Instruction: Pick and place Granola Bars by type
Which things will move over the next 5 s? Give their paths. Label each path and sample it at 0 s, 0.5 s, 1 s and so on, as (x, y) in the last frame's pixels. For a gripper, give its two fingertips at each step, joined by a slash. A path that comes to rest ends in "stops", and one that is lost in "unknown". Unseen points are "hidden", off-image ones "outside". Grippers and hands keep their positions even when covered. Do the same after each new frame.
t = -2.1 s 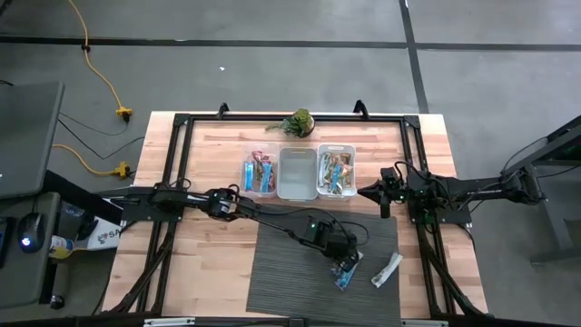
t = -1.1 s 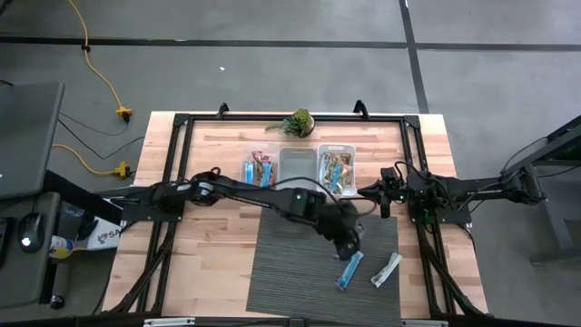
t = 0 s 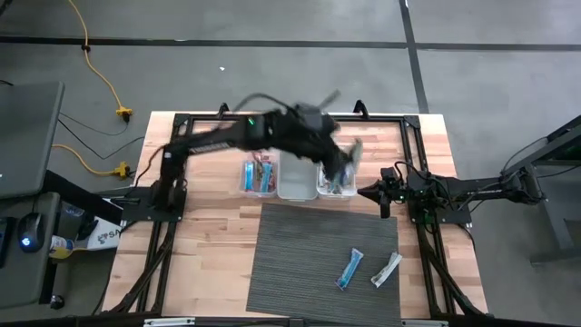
purple granola bar: (350, 163) (320, 131) hidden (296, 171) stops
robot's left gripper: (354, 162)/(355, 164) (297, 118)/(299, 120) (284, 140)/(287, 141) (293, 158)/(296, 159) (295, 167)/(298, 169) (294, 166)/(302, 173) (300, 148)/(307, 159) (271, 156)/(276, 169) (243, 165)/(244, 175) (240, 175)/(240, 183) (233, 178)/(232, 186)
robot's right gripper: (357, 192)/(357, 192) (357, 192)/(357, 192) (357, 192)/(357, 192) (357, 192)/(357, 192) (357, 192)/(357, 192) (357, 192)/(357, 192) (357, 192)/(357, 192) (356, 191)/(356, 191) (358, 191)/(358, 191) (365, 175)/(365, 175) (368, 169)/(368, 169)

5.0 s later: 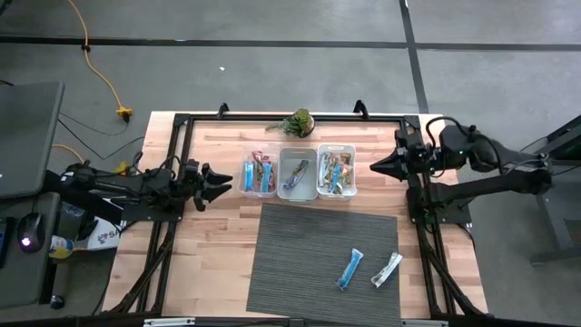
robot's left gripper: (233, 178)/(232, 186) (231, 184)/(230, 195) (232, 188)/(231, 201) (232, 188)/(231, 201) (232, 184)/(232, 194) (232, 188)/(232, 189) stops
robot's right gripper: (368, 169)/(368, 169) (356, 171)/(356, 171) (337, 187)/(337, 187) (324, 201)/(324, 201) (331, 214)/(331, 214) (361, 247)/(361, 247) (403, 267)/(403, 267) (402, 283)/(402, 283) (385, 287)/(385, 287) outside (365, 325)/(365, 325)

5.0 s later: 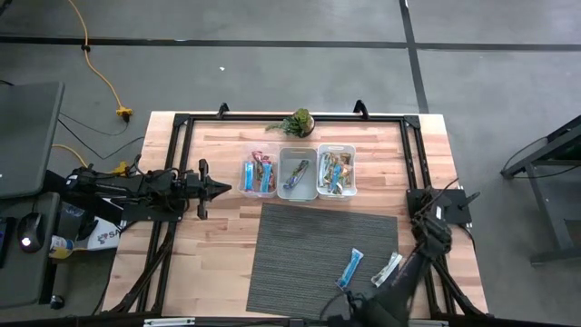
blue granola bar: (350, 269) (350, 269) hidden hidden (350, 269) (349, 270) (349, 270) (348, 271) (339, 262) (316, 239) (293, 217)
robot's right gripper: (365, 325)/(365, 325) (355, 296)/(355, 296) (346, 277)/(347, 277) (347, 275)/(357, 276) (345, 268)/(356, 270) (346, 267)/(358, 269) (341, 271)/(351, 272) (341, 270)/(347, 271) (341, 270)/(343, 270) (339, 259)/(340, 259) (292, 220)/(293, 219)

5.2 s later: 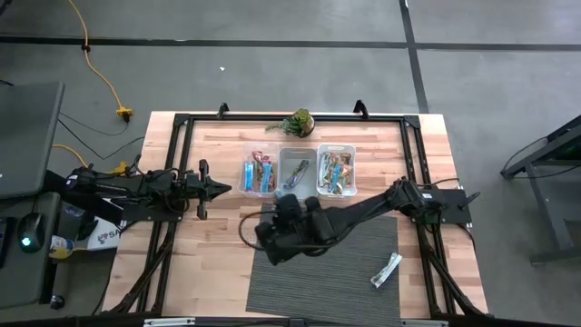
blue granola bar: (284, 208) (258, 181) (277, 129) (287, 136) (291, 159) (296, 178) (301, 183) stops
robot's right gripper: (276, 209)/(277, 208) (244, 187)/(245, 186) (274, 134)/(276, 133) (293, 126)/(294, 125) (292, 152)/(293, 152) (298, 173)/(299, 172) (298, 176)/(306, 173) (301, 162)/(311, 158) (313, 174)/(323, 170) (335, 260)/(345, 257) (360, 308)/(372, 307)

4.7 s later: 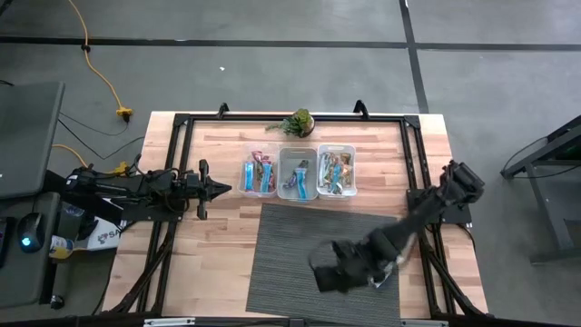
robot's right gripper: (332, 290)/(343, 288) (372, 302)/(383, 300) (370, 320)/(381, 318) outside (292, 325)/(297, 322) (300, 271)/(305, 265) (295, 255)/(301, 249) (296, 253)/(300, 250) (297, 253)/(300, 250) (305, 244)/(306, 243) (301, 230)/(302, 228)

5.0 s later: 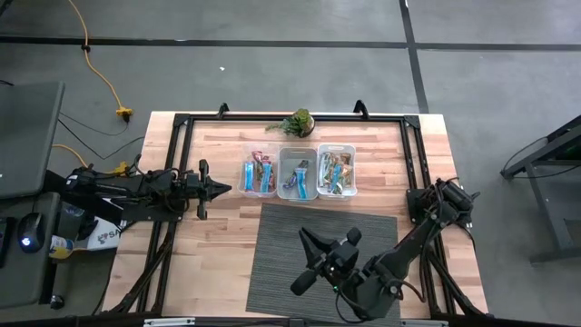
robot's right gripper: (301, 230)/(302, 228) (286, 219)/(288, 218) (253, 253)/(253, 252) (327, 282)/(327, 280) (370, 276)/(370, 275) (396, 269)/(395, 267) (387, 270)/(385, 266) (392, 268)/(384, 257) (391, 266)/(384, 255) (391, 263)/(388, 257) (375, 266)/(374, 261)

